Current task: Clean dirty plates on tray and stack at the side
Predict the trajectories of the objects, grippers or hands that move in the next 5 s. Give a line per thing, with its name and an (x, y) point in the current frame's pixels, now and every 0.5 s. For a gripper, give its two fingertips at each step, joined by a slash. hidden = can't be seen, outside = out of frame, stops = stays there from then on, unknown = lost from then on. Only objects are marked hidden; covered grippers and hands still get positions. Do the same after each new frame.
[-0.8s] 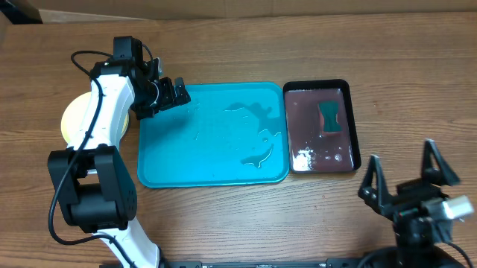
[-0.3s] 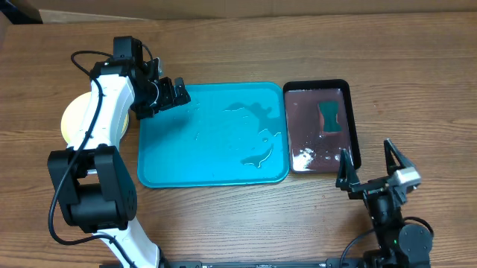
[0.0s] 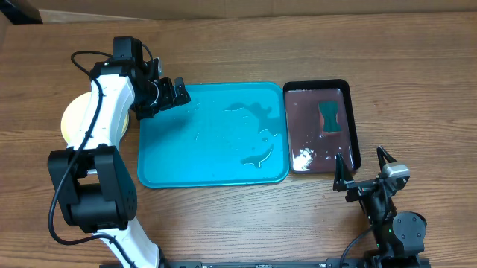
robot's left gripper: (158, 110)/(188, 99) (158, 110)/(188, 99) (158, 110)/(188, 99) (160, 105)/(192, 94) (139, 87)/(181, 83) (137, 139)/(178, 141) (108, 144)/(155, 149) (133, 156)/(168, 150) (132, 159)/(171, 156) stops

